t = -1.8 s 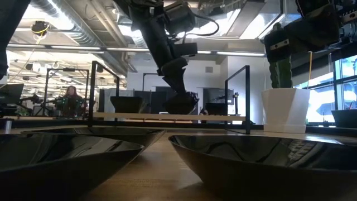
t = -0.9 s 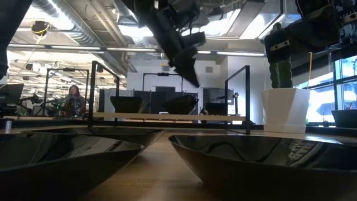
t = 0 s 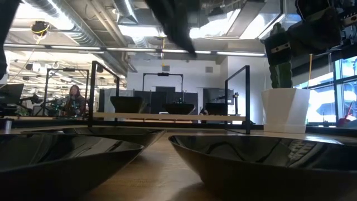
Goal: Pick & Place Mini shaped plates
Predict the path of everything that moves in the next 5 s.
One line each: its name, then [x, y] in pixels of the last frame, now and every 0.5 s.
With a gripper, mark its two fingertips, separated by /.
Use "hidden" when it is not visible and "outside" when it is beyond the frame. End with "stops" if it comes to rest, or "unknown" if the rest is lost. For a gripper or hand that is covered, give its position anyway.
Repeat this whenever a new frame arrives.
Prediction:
robot's left gripper: [195, 58]/[195, 58] outside outside [105, 15]/[105, 15] [106, 17]/[106, 16] [106, 16]/[106, 15] [106, 16]/[106, 16] [106, 16]/[106, 16] [106, 17]/[106, 17] stops
robot's right gripper: [290, 31]/[288, 32] [291, 30]/[289, 31] outside outside [276, 4]/[274, 4] [264, 22]/[262, 22] [264, 23]/[262, 24] [264, 24]/[262, 25] [266, 13]/[265, 13] outside outside

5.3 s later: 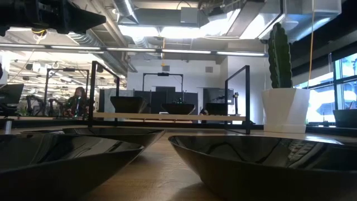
black square mini dish: hidden hidden hidden hidden hidden hidden hidden [347, 53] [275, 53] [228, 67] [212, 73]
robot's right gripper: outside outside outside outside outside outside outside outside [280, 48]/[279, 48] [231, 71]/[231, 70] [211, 74]/[211, 74]

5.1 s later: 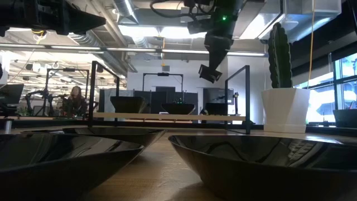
black square mini dish: [210, 74] [212, 89] [213, 92] [214, 96] [214, 101] stops
robot's right gripper: [210, 73]/[210, 73] [212, 88]/[212, 88] [213, 93]/[213, 93] [214, 96]/[214, 96] [215, 101]/[215, 101] [213, 100]/[213, 97] [205, 88]/[205, 84] [209, 94]/[210, 92] [209, 95]/[209, 93] stops

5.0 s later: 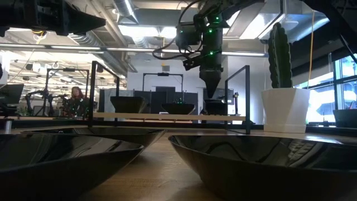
robot's right gripper: [209, 97]/[209, 95] [209, 98]/[209, 97] [209, 98]/[210, 97] [209, 105]/[209, 103] [212, 103]/[212, 101] [204, 93]/[204, 91] [208, 94]/[208, 92] [211, 102]/[210, 100] [208, 100]/[208, 98] [209, 99]/[209, 96] [214, 66]/[214, 65]

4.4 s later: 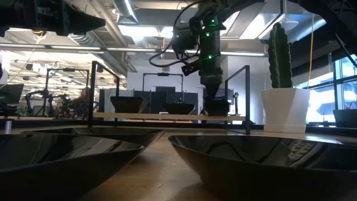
robot's right gripper: [210, 101]/[210, 99] [209, 69]/[209, 67] [227, 95]/[227, 95] [224, 118]/[224, 118] [218, 115]/[218, 115] [218, 115]/[218, 115] [216, 113]/[216, 113] [219, 113]/[219, 112] [200, 75]/[200, 75] [200, 83]/[200, 82] [206, 95]/[206, 94]

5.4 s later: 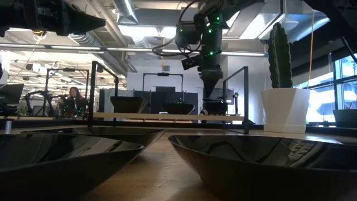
robot's right gripper: [206, 96]/[206, 96] [206, 98]/[206, 98] [208, 99]/[208, 98] [219, 84]/[219, 84] [215, 98]/[215, 98] [213, 98]/[212, 97] [214, 99]/[212, 98] [213, 99]/[211, 98] [213, 109]/[211, 108] [214, 109]/[212, 107] [218, 108]/[215, 106]

